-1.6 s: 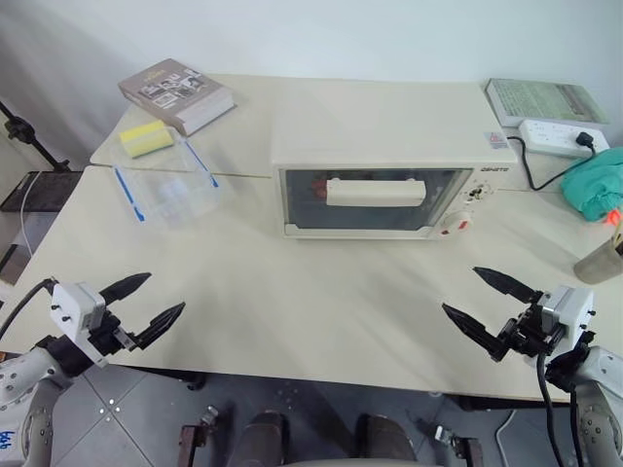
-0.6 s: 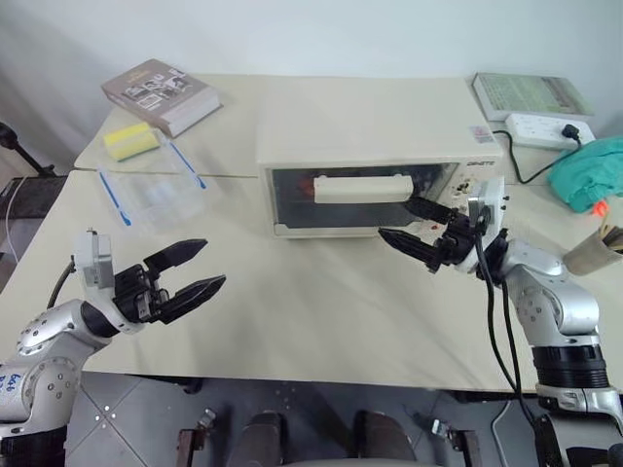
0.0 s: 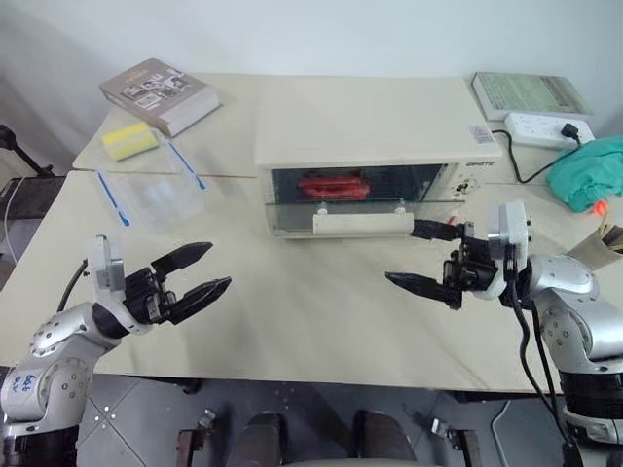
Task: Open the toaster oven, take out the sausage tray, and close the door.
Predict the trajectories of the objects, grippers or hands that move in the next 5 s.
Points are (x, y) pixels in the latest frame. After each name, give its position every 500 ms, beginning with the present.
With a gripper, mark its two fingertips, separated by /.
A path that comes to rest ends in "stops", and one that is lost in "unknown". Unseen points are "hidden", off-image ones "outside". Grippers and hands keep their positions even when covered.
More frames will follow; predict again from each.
glass toaster oven door: (361, 218) (362, 236) (360, 255) (352, 274) (355, 274) (350, 274) (348, 274) (344, 275) (344, 275) (347, 275) (349, 274)
metal tray with sausages: (350, 177) (352, 177) (353, 177) (354, 178) (358, 176) (352, 175) (348, 174) (345, 181) (347, 200) (355, 226) (358, 248)
left gripper: (213, 244)/(232, 278) (261, 233)/(270, 250) (301, 232)/(302, 236) (300, 264)/(303, 271) (278, 254)/(289, 276) (242, 242)/(265, 276) (238, 240)/(264, 276) (244, 236)/(268, 273) (248, 236)/(270, 267) (251, 239)/(267, 260) (258, 244)/(268, 255)
right gripper: (405, 230)/(384, 274) (406, 253)/(384, 302) (420, 269)/(396, 319) (457, 242)/(428, 287) (386, 180)/(364, 225) (375, 171)/(366, 213) (374, 187)/(370, 198) (367, 195)/(368, 201) (373, 217)/(375, 223) (386, 247)/(389, 253) (395, 271)/(398, 278)

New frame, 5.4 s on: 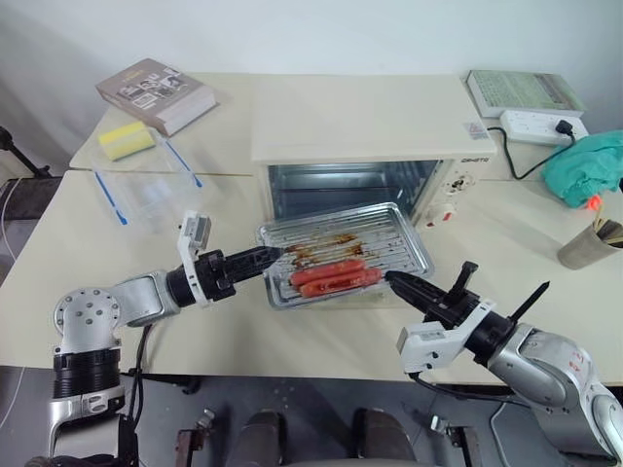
glass toaster oven door: (348, 274) (348, 274) (348, 274) (349, 274) (351, 274) (353, 274) (360, 261) (366, 201) (364, 201) (376, 203) (380, 203)
metal tray with sausages: (345, 254) (336, 261) (333, 269) (283, 284) (232, 301) (180, 317) (166, 313) (201, 319) (297, 308) (341, 306) (352, 298)
left gripper: (282, 251)/(279, 255) (291, 261)/(288, 266) (286, 267)/(283, 271) (242, 290)/(241, 295) (196, 315)/(196, 320) (149, 340)/(152, 344) (139, 339)/(142, 343) (165, 336)/(167, 341) (252, 306)/(251, 312) (299, 293)/(296, 298) (313, 284)/(310, 289)
right gripper: (386, 274)/(388, 280) (379, 277)/(382, 282) (376, 283)/(379, 297) (397, 281)/(396, 299) (425, 286)/(424, 297) (452, 291)/(452, 295) (413, 275)/(416, 280) (434, 214)/(436, 222) (462, 290)/(449, 324) (484, 315)/(460, 372) (483, 322)/(456, 379)

